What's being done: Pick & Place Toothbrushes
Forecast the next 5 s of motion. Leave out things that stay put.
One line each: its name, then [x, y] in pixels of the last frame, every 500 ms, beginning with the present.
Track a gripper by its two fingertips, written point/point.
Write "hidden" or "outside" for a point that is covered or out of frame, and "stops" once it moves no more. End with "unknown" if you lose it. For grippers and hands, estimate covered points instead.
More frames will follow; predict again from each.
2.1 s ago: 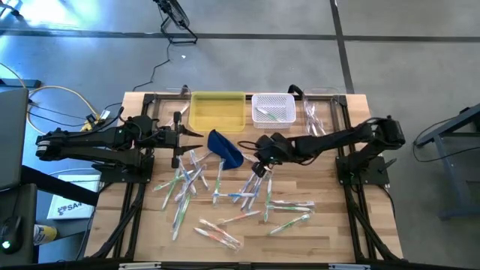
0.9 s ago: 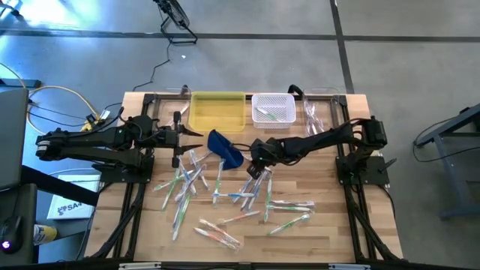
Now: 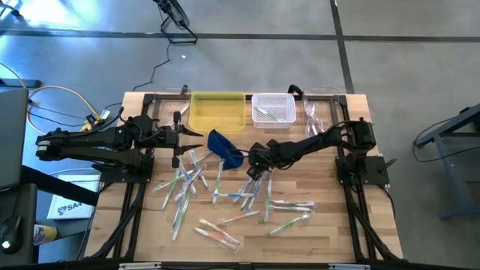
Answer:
wrapped purple toothbrush: [258, 162] [259, 161] [270, 151] [289, 137] [311, 123] [318, 118] stops
robot's right gripper: [255, 161]/[257, 158] [257, 160]/[257, 159] [258, 147]/[259, 147] [288, 118]/[288, 118] [312, 113]/[312, 113] [317, 114]/[317, 114] [318, 116]/[318, 116] [317, 118]/[319, 118] [314, 118]/[320, 117] [293, 116]/[294, 115] [281, 126]/[281, 126]

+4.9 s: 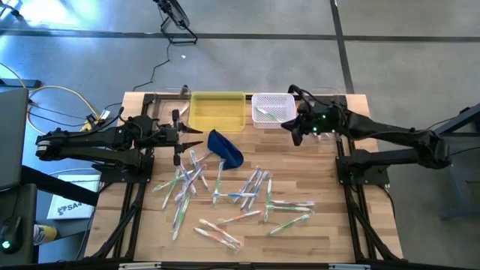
robot's left gripper: [203, 132]/[204, 141] [203, 132]/[204, 141] [202, 128]/[203, 136] [202, 126]/[203, 134] [203, 128]/[204, 136] [204, 136]/[204, 143] [205, 144]/[204, 147] [215, 157]/[215, 158] [204, 162]/[204, 162] [194, 165]/[194, 165] [193, 169]/[194, 174]

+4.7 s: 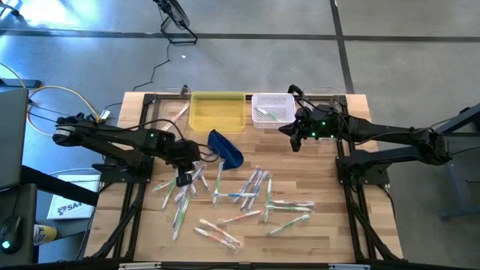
wrapped purple toothbrush: [191, 183] [191, 183] [190, 183] [189, 184] [189, 183] [195, 179] [212, 163] [233, 127] [248, 101] [258, 102] [260, 105]
robot's left gripper: [194, 169]/[194, 169] [192, 169]/[194, 177] [195, 174]/[197, 182] [192, 174]/[194, 181] [192, 175]/[193, 179] [198, 178]/[198, 178] [221, 165]/[221, 166] [244, 121]/[244, 123] [251, 96]/[251, 98] [264, 100]/[264, 101] [265, 101]/[265, 103]
robot's right gripper: [279, 129]/[279, 129] [279, 129]/[279, 129] [279, 130]/[279, 130] [279, 130]/[279, 130] [279, 129]/[279, 129] [279, 129]/[279, 129] [279, 130]/[279, 130] [279, 130]/[279, 130] [274, 122]/[274, 122] [268, 118]/[268, 118] [264, 119]/[266, 112]

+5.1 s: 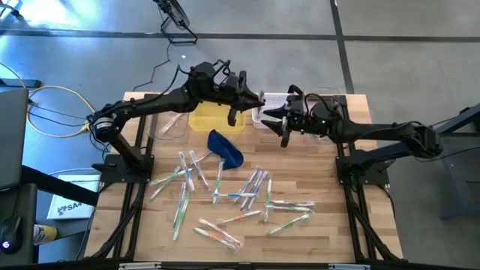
wrapped purple toothbrush: [260, 106] [263, 108] [264, 108] [264, 107] [265, 106] [291, 99] [311, 98] [325, 104] [323, 111] [321, 117] [318, 118]
robot's left gripper: [266, 102]/[266, 104] [269, 106]/[268, 108] [269, 106]/[268, 108] [269, 104]/[268, 111] [269, 103]/[267, 112] [254, 90]/[253, 100] stops
robot's right gripper: [261, 121]/[263, 113] [257, 118]/[259, 112] [258, 115]/[258, 115] [258, 115]/[258, 115] [258, 115]/[258, 115] [278, 108]/[278, 108] [315, 109]/[316, 109] [324, 115]/[324, 115] [324, 121]/[324, 121] [320, 121]/[326, 122] [314, 115]/[320, 115]

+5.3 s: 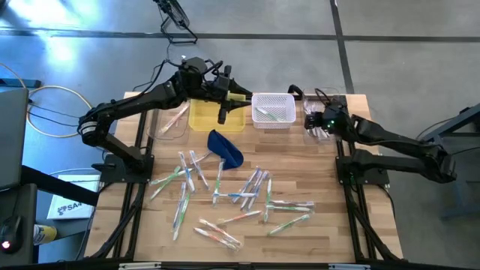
robot's left gripper: [252, 94]/[251, 103] [252, 94]/[251, 103] [252, 93]/[251, 102] [240, 90]/[241, 100] [237, 91]/[238, 102] [220, 98]/[221, 108] [206, 97]/[208, 107] [207, 100]/[209, 109] stops
robot's right gripper: [312, 112]/[314, 112] [305, 110]/[305, 110] [299, 111]/[299, 111] [297, 113]/[297, 113] [296, 113]/[296, 113] [296, 113]/[296, 113] [294, 118]/[294, 118] [293, 125]/[293, 125] [292, 132]/[292, 132] [291, 138]/[291, 138] [288, 146]/[288, 146]

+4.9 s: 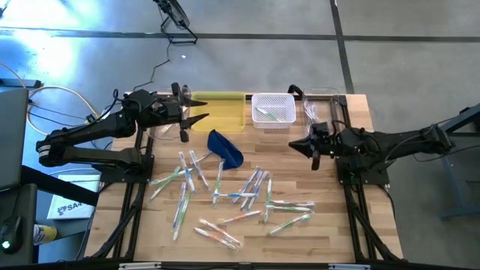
robot's right gripper: [289, 144]/[289, 144] [283, 157]/[283, 157] [276, 159]/[276, 159] [272, 167]/[272, 167] [275, 176]/[275, 175] [278, 181]/[278, 181] [260, 182]/[260, 182] [264, 177]/[264, 177] [266, 188]/[266, 188] [267, 189]/[267, 189] [267, 187]/[272, 186]

